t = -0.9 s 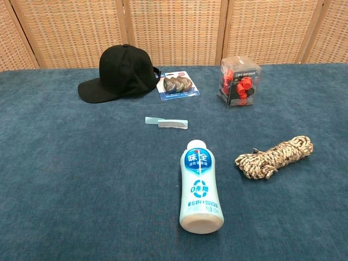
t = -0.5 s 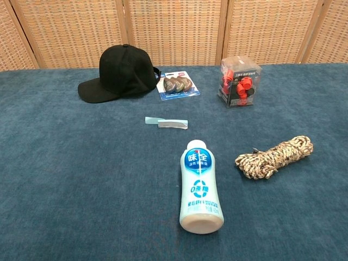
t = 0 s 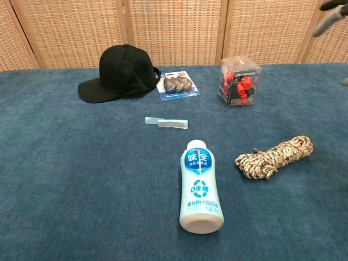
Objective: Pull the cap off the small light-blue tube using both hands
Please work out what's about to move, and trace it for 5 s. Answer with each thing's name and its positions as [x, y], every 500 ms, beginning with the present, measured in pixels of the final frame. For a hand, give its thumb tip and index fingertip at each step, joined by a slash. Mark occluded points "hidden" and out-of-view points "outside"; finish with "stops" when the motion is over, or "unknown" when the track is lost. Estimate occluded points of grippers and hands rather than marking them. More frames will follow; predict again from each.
light-blue and white tube body (flat strip): [173, 124] [173, 124] [173, 124] [173, 124] [173, 124] [173, 124] [170, 121] [171, 102] [174, 91] [177, 86] [179, 82]
light-blue cap (thin strip): [155, 121] [155, 121] [155, 121] [155, 121] [155, 121] [155, 121] [154, 119] [151, 99] [151, 89] [154, 82] [156, 77]
left hand: outside outside outside outside outside outside outside outside [54, 72]/[59, 49] [92, 77]/[96, 55] [131, 82]/[133, 63]
right hand: [343, 83]/[314, 36] [223, 70]/[204, 40] [193, 106]/[184, 88] [184, 120]/[179, 105] [181, 126]/[178, 113] [179, 127]/[177, 118] [177, 121]/[176, 115] [180, 99]/[177, 95] [183, 87]/[180, 83] [186, 83]/[184, 78] [188, 81]/[186, 76]

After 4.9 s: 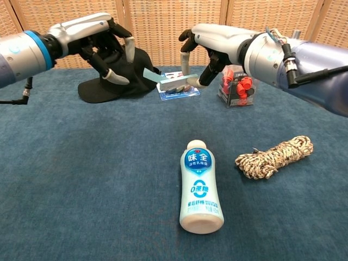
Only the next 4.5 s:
light-blue and white tube body (flat strip): [178, 82] [180, 83] [182, 80] [184, 79] [185, 80] [184, 81] [184, 80] [191, 76] [222, 83] [232, 123]
light-blue cap (thin strip): [156, 77] [158, 77] [160, 75] [161, 73] [162, 73] [162, 73] [162, 71] [159, 71] [101, 71] [81, 119]
left hand: [128, 82]/[130, 61] [144, 80]/[144, 67] [154, 79]/[153, 67] [154, 76]/[153, 66] [152, 74]/[151, 64] [153, 74]/[152, 65] [156, 74]/[155, 65] [151, 74]/[149, 67] [93, 74]/[92, 68] [52, 83]/[67, 42]
right hand: [188, 80]/[186, 76] [189, 81]/[188, 76] [192, 79]/[189, 74] [193, 78]/[191, 73] [194, 79]/[193, 73] [194, 79]/[192, 74] [193, 79]/[192, 74] [200, 76]/[199, 70] [230, 81]/[229, 76] [245, 91]/[235, 50]

